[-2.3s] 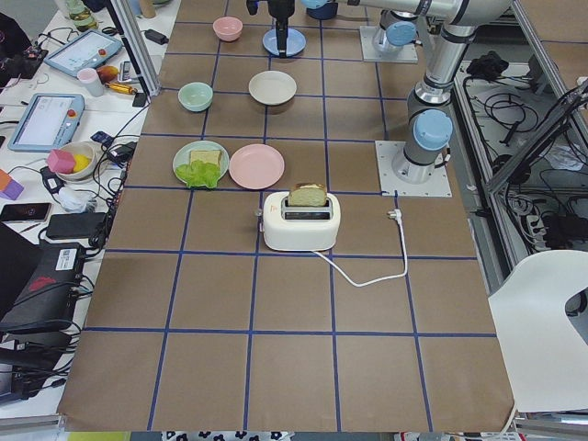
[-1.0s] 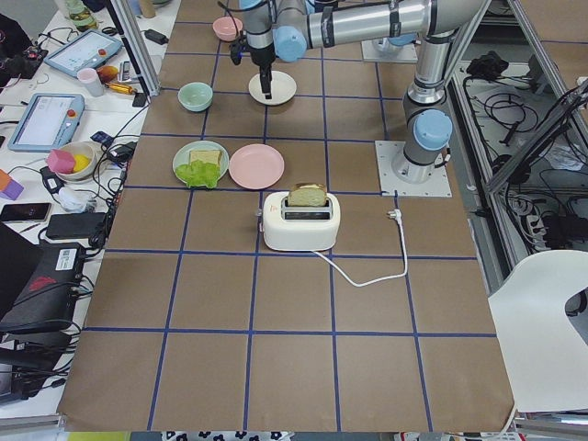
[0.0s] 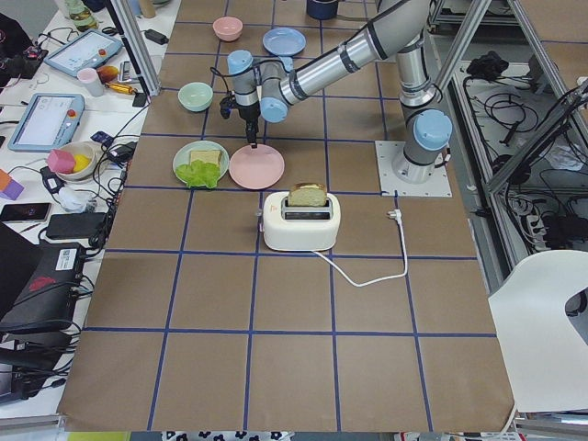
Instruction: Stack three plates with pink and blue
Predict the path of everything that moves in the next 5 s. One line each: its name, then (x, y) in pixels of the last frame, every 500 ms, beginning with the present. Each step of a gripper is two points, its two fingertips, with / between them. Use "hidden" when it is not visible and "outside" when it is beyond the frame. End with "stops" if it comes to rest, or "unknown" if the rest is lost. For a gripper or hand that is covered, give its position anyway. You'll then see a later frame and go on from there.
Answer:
pink plate: (256, 166) (254, 162) (253, 154) (255, 118) (257, 88) (263, 86) (269, 84) (274, 88) (277, 92) stops
left gripper: (254, 148)/(253, 143) (255, 142)/(254, 139) (255, 134)/(255, 131) (255, 98)/(255, 96) (255, 69)/(255, 66) (261, 67)/(261, 64) (267, 66)/(267, 63) (272, 71)/(272, 67) (273, 75)/(273, 71) (268, 71)/(268, 66) (268, 64)/(268, 59)

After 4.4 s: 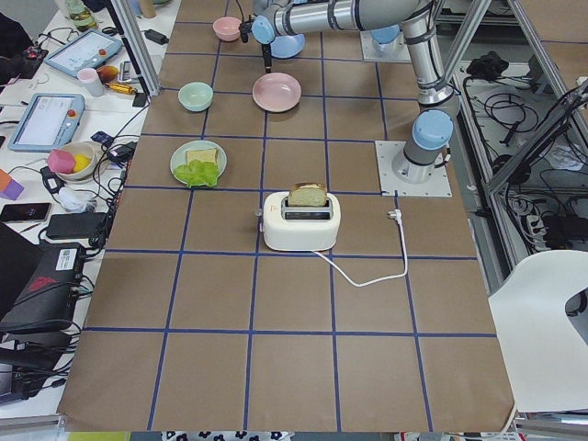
blue plate: (284, 41) (279, 42) (273, 43) (270, 48) (275, 62) (279, 75) (278, 81) (277, 88) stops
left gripper: (268, 73)/(268, 68) (268, 66)/(268, 61) (268, 58)/(268, 54) (269, 54)/(269, 50) (275, 59)/(275, 55) (281, 63)/(281, 59) stops
right gripper: outside outside outside (269, 31)/(269, 28) (274, 44)/(274, 41) (278, 56)/(278, 53) (275, 59)/(275, 55) (271, 61)/(271, 57) outside outside outside

